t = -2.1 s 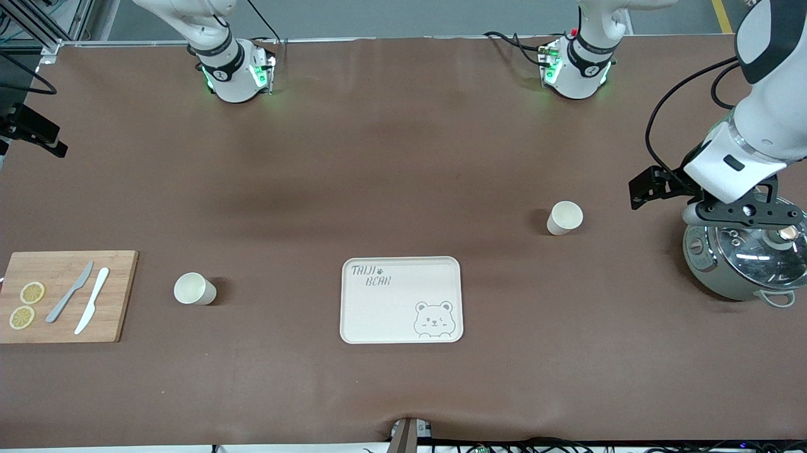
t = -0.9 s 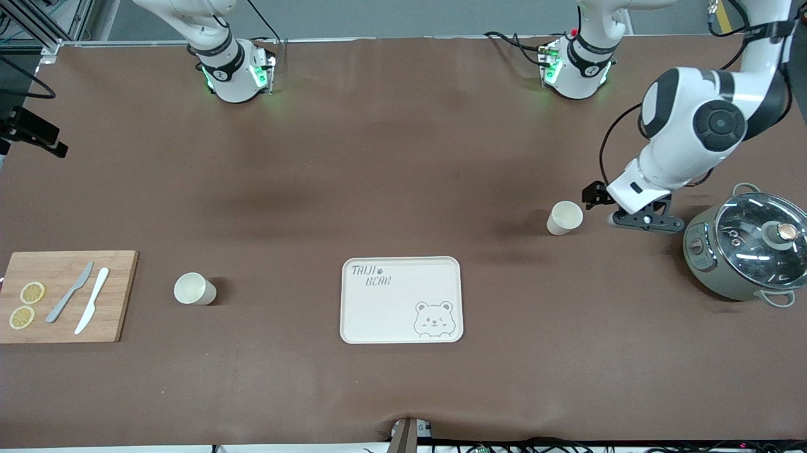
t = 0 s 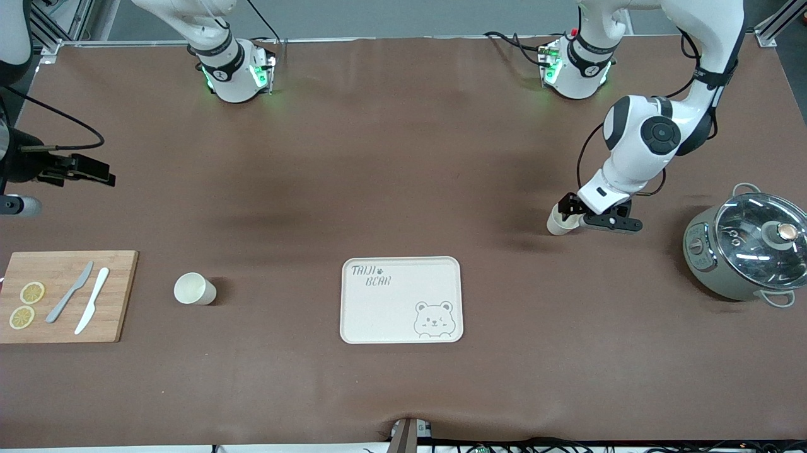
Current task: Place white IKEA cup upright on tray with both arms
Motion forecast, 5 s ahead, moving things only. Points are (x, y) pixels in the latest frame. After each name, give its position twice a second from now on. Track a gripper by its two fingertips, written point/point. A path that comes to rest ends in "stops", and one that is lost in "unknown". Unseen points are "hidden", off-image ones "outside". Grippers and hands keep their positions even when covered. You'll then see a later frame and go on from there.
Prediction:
white cup: (565, 218) (565, 218) (565, 218) (558, 229) (538, 253) (485, 276) (450, 286) (434, 291) stops
robot's left gripper: (565, 219)/(599, 224) (560, 222)/(593, 227) (561, 226)/(582, 229) (569, 235)/(571, 235) (548, 257)/(549, 257) (490, 280)/(491, 279) (457, 284)/(458, 283) (442, 290)/(443, 290) (436, 296)/(448, 292) (433, 290)/(465, 276) (516, 285)/(555, 272)
robot's right gripper: (66, 181)/(113, 181) (73, 213)/(120, 205) (90, 239)/(139, 228) (89, 255)/(135, 248) (113, 275)/(153, 270) (116, 284)/(154, 282) (123, 290)/(160, 288) (132, 290)/(167, 288) (138, 292)/(174, 290) (142, 289)/(177, 287) (147, 289)/(181, 287)

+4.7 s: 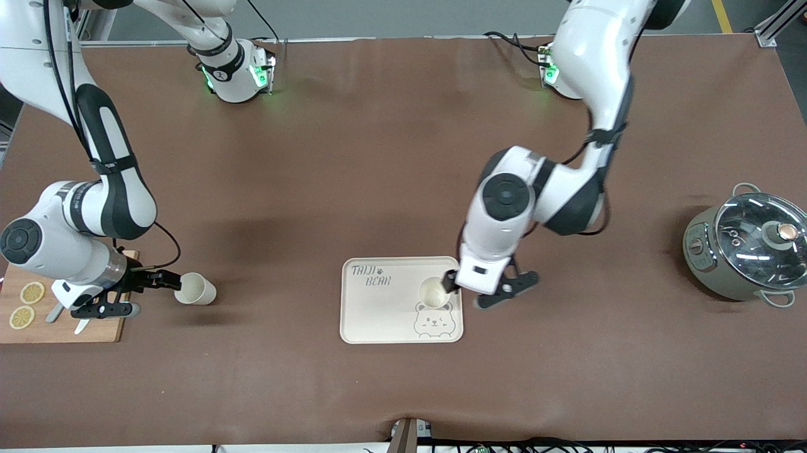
white cup: (194, 289) (194, 289) (194, 289) (194, 289) (194, 289) (193, 291) (211, 291) (242, 289) (286, 286) (330, 284) (364, 283)
robot's left gripper: (455, 290)/(490, 274) (570, 290)/(612, 280) (699, 273)/(747, 274) (709, 205)/(761, 209) (698, 204)/(749, 209) (705, 197)/(756, 201) (686, 178)/(738, 184) (704, 171)/(761, 176) (709, 181)/(766, 185) (687, 182)/(743, 189) (692, 184)/(748, 190)
robot's right gripper: (143, 289)/(178, 287) (151, 291)/(185, 288) (161, 294)/(194, 291) (166, 295)/(195, 292) (175, 295)/(190, 293) (182, 295)/(183, 295) (182, 295)/(183, 294) (239, 289)/(240, 289) (299, 279)/(300, 279) (339, 280)/(340, 280) (354, 282)/(355, 283)

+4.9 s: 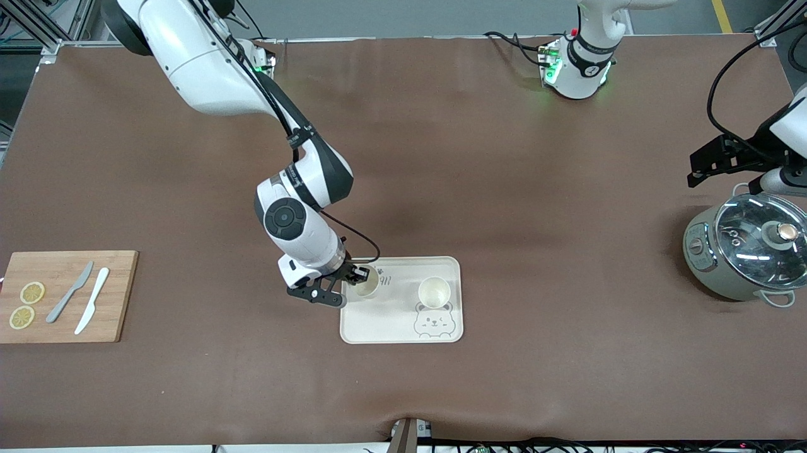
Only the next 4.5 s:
robot's right gripper: (353, 280)/(354, 281) (354, 288)/(356, 288) (356, 287)/(358, 287) (345, 291)/(354, 292) (331, 290)/(364, 294) (323, 283)/(358, 287) (258, 223)/(301, 223) (150, 165)/(198, 163) (53, 179)/(103, 176) (21, 187)/(73, 187)

